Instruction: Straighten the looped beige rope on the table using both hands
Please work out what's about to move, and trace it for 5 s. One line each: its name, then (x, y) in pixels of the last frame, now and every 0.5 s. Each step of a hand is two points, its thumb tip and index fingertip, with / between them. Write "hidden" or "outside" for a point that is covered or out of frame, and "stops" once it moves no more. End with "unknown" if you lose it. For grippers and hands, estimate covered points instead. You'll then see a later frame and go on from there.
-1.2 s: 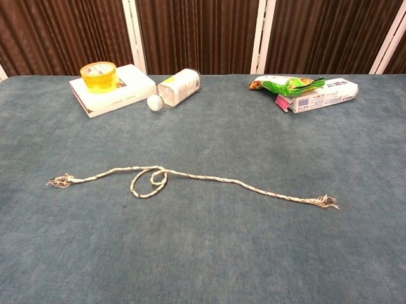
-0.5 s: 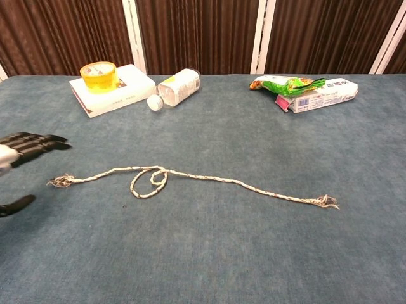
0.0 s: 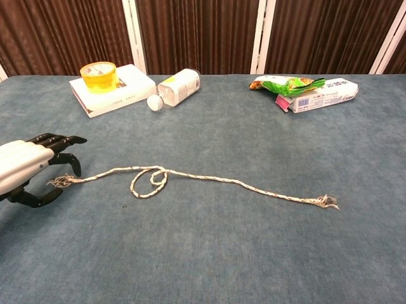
beige rope: (185, 180) (185, 180) (185, 180) (183, 179) (181, 179) (181, 179) (180, 179) (182, 179) (203, 177) (222, 174) (235, 170)
left robot hand: (62, 190)/(79, 175) (65, 185)/(74, 178) (63, 183)/(67, 178) (55, 179)/(59, 175) (51, 175)/(55, 171) (50, 173)/(53, 169) (48, 172)/(51, 168) (42, 170)/(45, 166) (28, 164)/(31, 161) (23, 165)/(26, 161) (25, 169)/(28, 165)
right robot hand: outside outside outside (393, 195)/(370, 167) (327, 205)/(314, 189) (319, 203)/(312, 193) (321, 204)/(318, 198) (335, 194)/(332, 188) (391, 169)/(388, 163) outside outside

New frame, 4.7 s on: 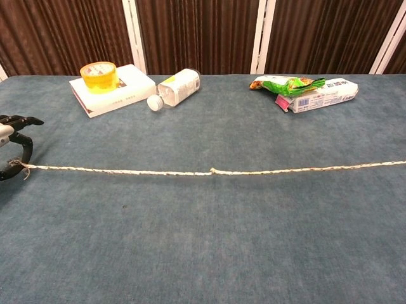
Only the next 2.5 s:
beige rope: (230, 172) (238, 169) (235, 179) stops
left robot hand: (22, 166)/(25, 162) (27, 170)/(30, 167) (38, 175)/(41, 172) (36, 177)/(39, 174) (20, 169)/(46, 122) outside

